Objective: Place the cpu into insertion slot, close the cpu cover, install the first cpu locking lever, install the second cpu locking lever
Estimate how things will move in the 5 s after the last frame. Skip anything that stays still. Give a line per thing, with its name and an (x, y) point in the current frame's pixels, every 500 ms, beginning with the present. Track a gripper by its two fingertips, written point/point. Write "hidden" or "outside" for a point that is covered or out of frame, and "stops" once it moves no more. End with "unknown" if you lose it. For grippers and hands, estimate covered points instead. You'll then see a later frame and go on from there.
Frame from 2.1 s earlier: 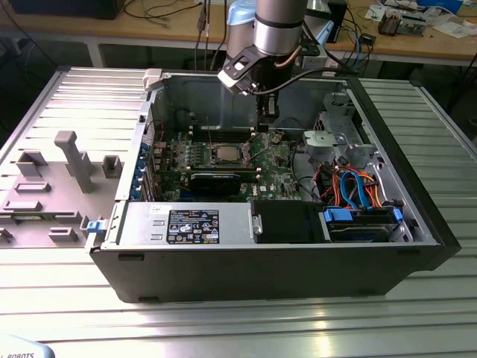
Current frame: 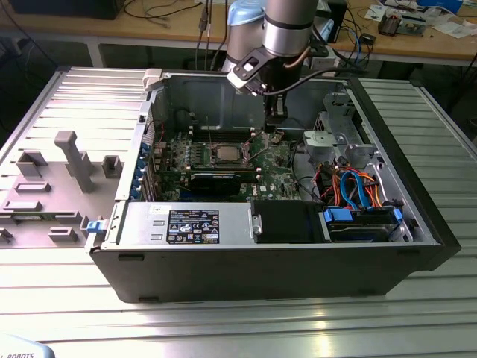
gripper: (269, 131)/(269, 131) (270, 131)/(270, 131) (272, 131)/(272, 131) (274, 132)/(274, 132) (276, 133)/(276, 133) (276, 136)/(276, 136) stops

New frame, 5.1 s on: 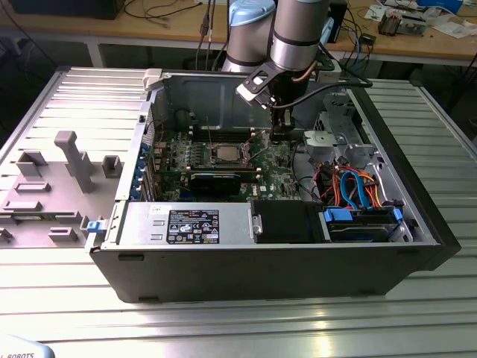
gripper: (275, 139)/(275, 139) (274, 139)/(274, 139) (274, 139)/(273, 139) (273, 140)/(273, 139) (273, 140)/(273, 139) (272, 140)/(272, 139) (272, 140)/(272, 139) (271, 140)/(271, 139) (267, 140)/(267, 140) stops

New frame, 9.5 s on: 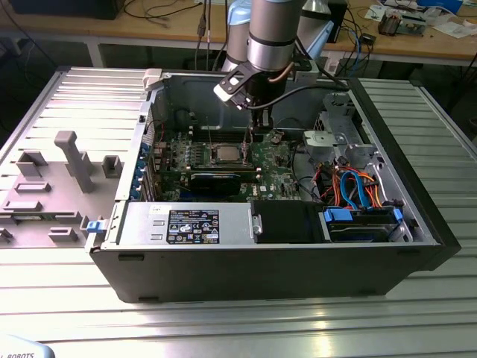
metal CPU socket cover: (247, 144) (247, 144) (247, 144) (247, 144) (245, 144) (244, 144) (241, 145) (238, 147) (234, 150) (230, 152) (229, 153)

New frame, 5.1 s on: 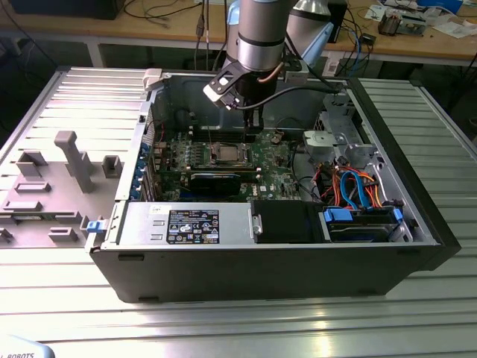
gripper: (249, 140)/(249, 140) (249, 140)/(249, 140) (249, 140)/(249, 140) (248, 140)/(248, 140) (247, 140)/(247, 140) (247, 140)/(246, 140) (246, 140)/(246, 140) (244, 141)/(244, 141) (243, 142)/(243, 141) (240, 142)/(240, 142) (234, 145)/(234, 144)

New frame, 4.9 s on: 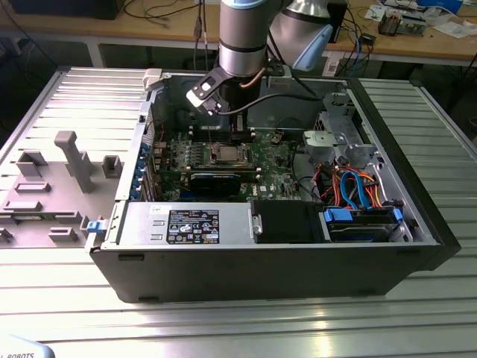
gripper: (236, 144)/(236, 144) (230, 145)/(230, 145) (225, 146)/(225, 146) (222, 146)/(222, 146) (222, 147)/(222, 146) (222, 147)/(222, 147) (220, 148)/(220, 148) (219, 151)/(219, 150) stops

